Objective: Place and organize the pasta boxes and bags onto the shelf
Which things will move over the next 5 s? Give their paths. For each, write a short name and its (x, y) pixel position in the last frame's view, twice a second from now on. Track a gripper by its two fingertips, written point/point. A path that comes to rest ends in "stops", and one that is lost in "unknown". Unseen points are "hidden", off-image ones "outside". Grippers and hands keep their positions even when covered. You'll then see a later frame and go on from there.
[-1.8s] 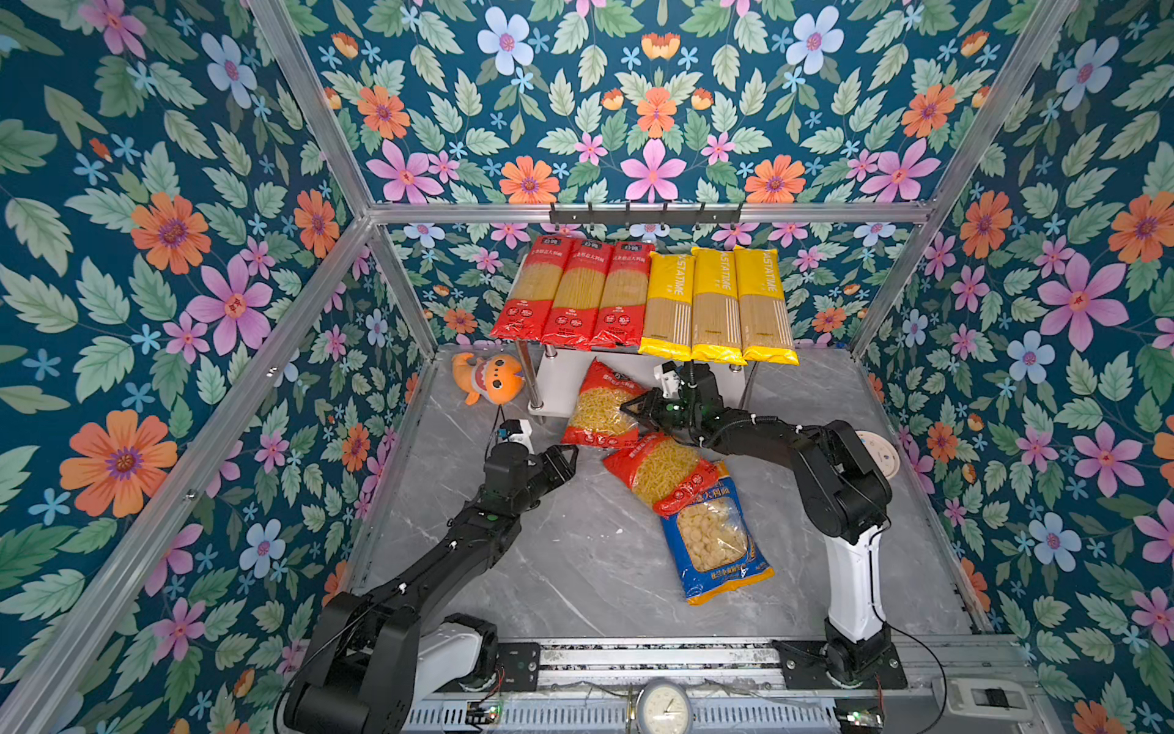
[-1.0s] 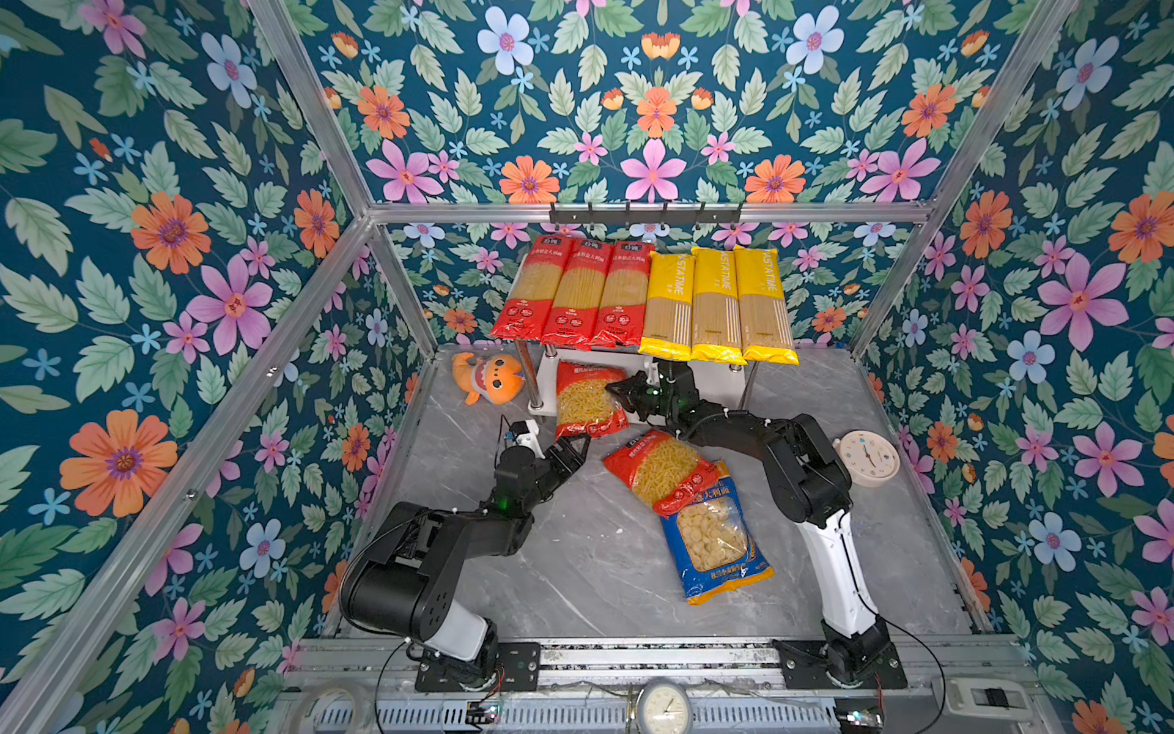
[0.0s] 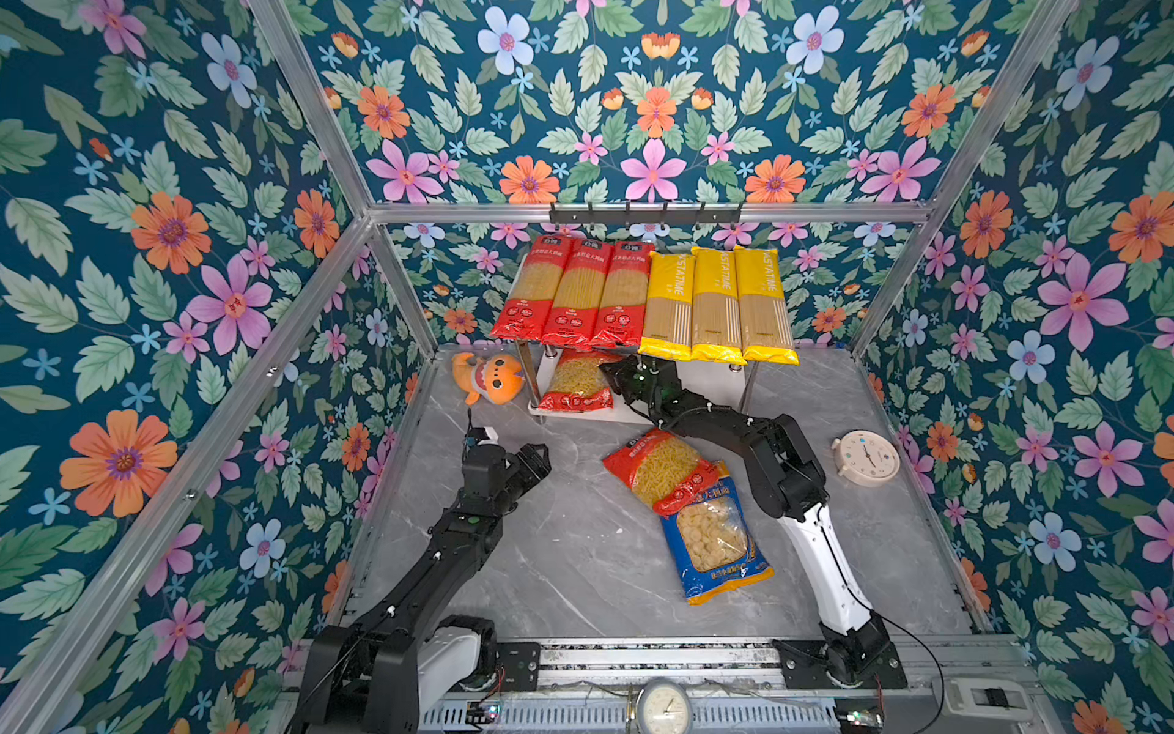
red macaroni bag: (662, 472) (662, 472) (662, 472) (661, 472) (655, 471) (638, 474) (634, 476) (633, 478) (631, 489) (635, 482) (637, 447)
robot's left gripper: (522, 468)/(546, 448) (521, 476)/(545, 457) (534, 479)/(557, 462) (583, 502)/(608, 490) (617, 503)/(641, 491) (601, 495)/(622, 483) (580, 494)/(603, 480) (604, 492)/(618, 486) (606, 492)/(610, 491) (609, 486)/(611, 485) (616, 448)/(619, 448)
robot's right gripper: (602, 365)/(603, 367) (587, 361)/(589, 366) (602, 383)/(611, 395) (648, 443)/(663, 451) (686, 457)/(712, 464) (654, 492)/(675, 497) (659, 461)/(684, 470) (644, 477)/(660, 481) (647, 487)/(649, 488) (649, 477)/(651, 479) (654, 439)/(656, 440)

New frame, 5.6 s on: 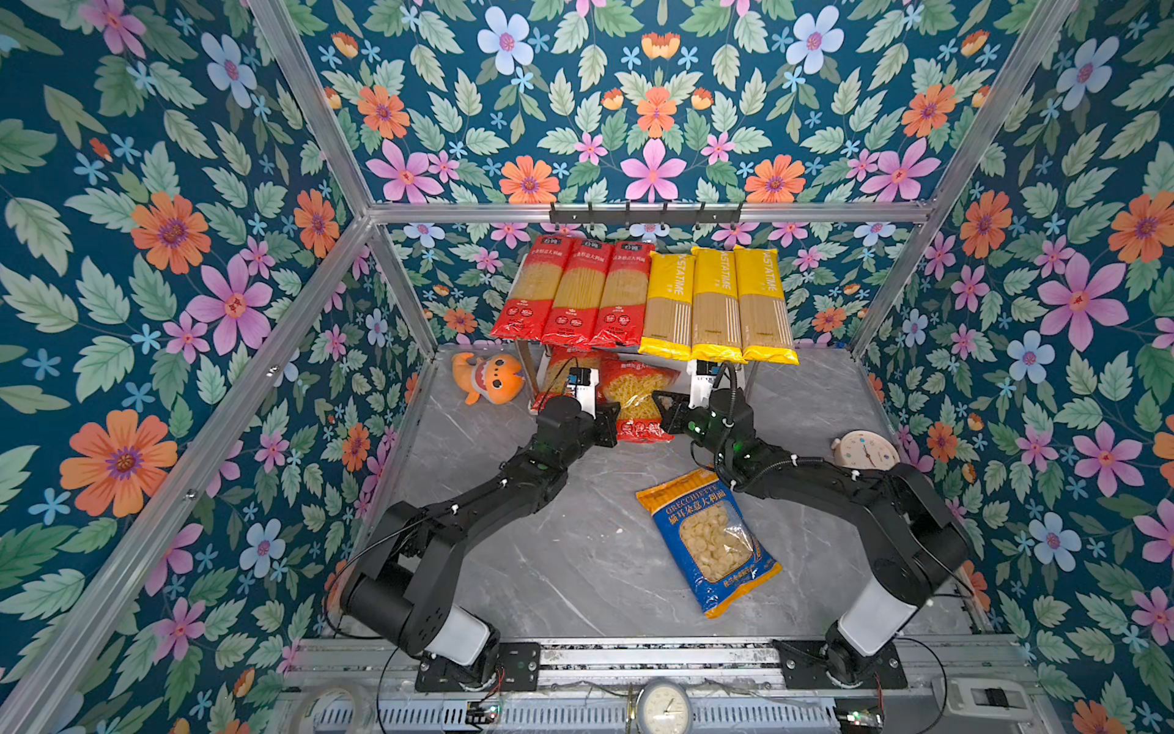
robot's left gripper: (618, 406)/(620, 406) (623, 379)/(625, 380) (607, 390)/(610, 390) (587, 394)/(606, 395) (595, 433)/(614, 434) (629, 518)/(657, 520) (643, 540)/(671, 537) (658, 526)/(684, 521) (653, 486)/(678, 483) (659, 516)/(682, 515) (674, 521)/(681, 521)
robot's right gripper: (656, 393)/(658, 393) (659, 371)/(661, 371) (648, 381)/(649, 381) (650, 378)/(655, 380) (656, 407)/(674, 411) (716, 473)/(742, 480) (729, 510)/(755, 521) (718, 522)/(741, 534) (723, 499)/(746, 514) (710, 519)/(732, 527) (716, 520)/(718, 520)

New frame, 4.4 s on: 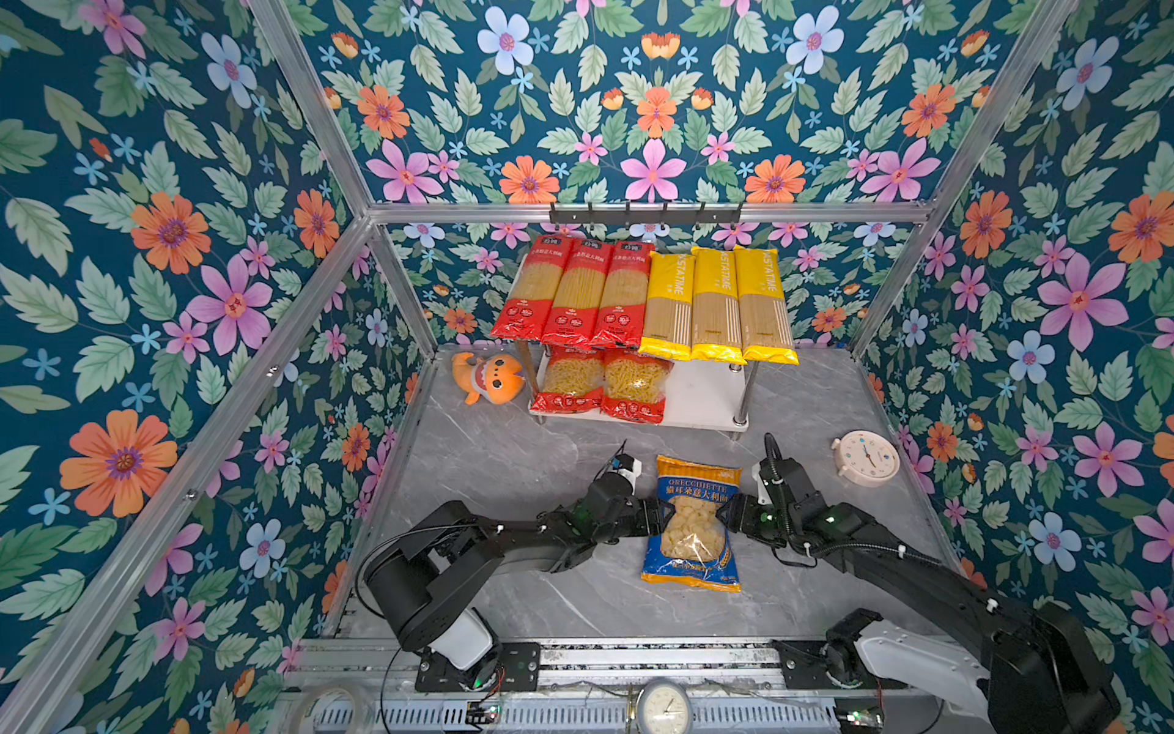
blue pasta bag: (693, 525) (701, 525) (704, 514) (694, 482) (686, 435) (686, 409) (691, 398) (694, 391) stops
robot's left gripper: (649, 512)/(674, 511) (671, 522)/(681, 521) (680, 515)/(681, 515) (680, 474)/(680, 475) (670, 433)/(670, 434) (667, 404)/(668, 404) (672, 382)/(672, 383) (678, 373)/(678, 373) (658, 368)/(685, 377) (616, 432)/(649, 448) (494, 444)/(539, 445)
robot's right gripper: (716, 516)/(742, 527) (714, 521)/(718, 523) (718, 509)/(718, 509) (714, 477)/(714, 477) (706, 427)/(707, 427) (703, 395)/(704, 395) (704, 378)/(709, 379) (713, 404)/(733, 404) (753, 428)/(773, 431) (789, 456)/(817, 463) (825, 465)/(860, 479)

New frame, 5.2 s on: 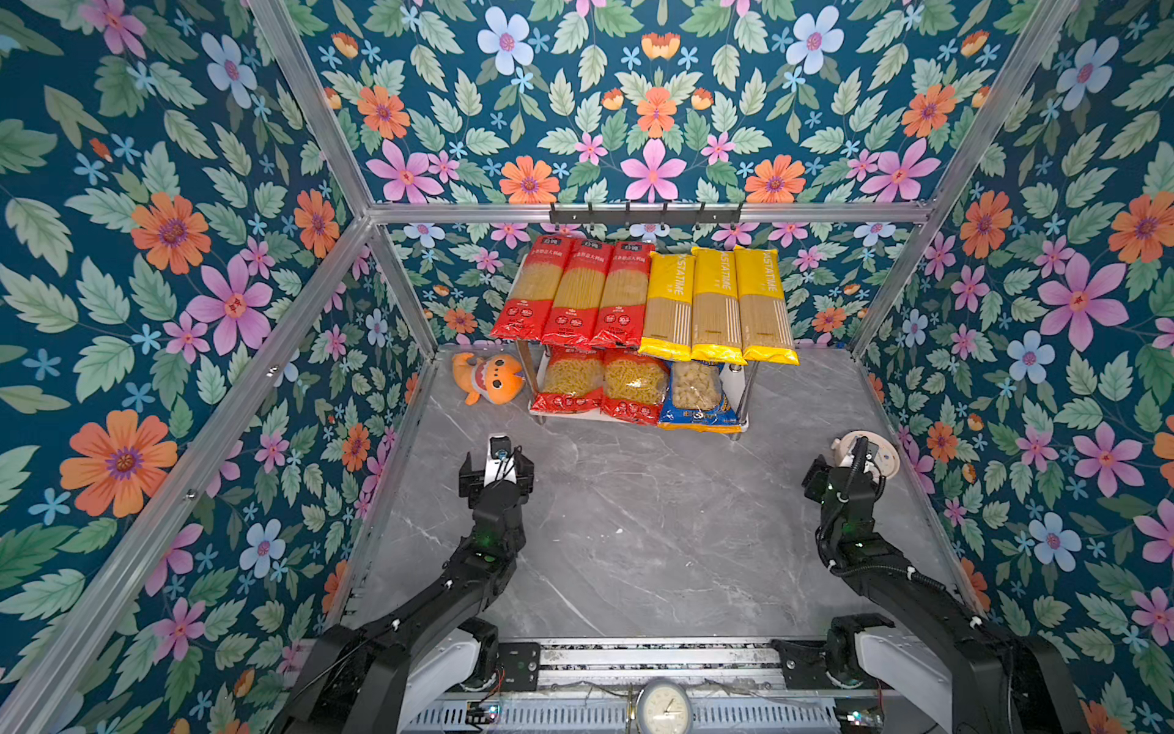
robot's right gripper: (819, 460)/(854, 473) (811, 462)/(845, 473) (798, 448)/(837, 457) stops

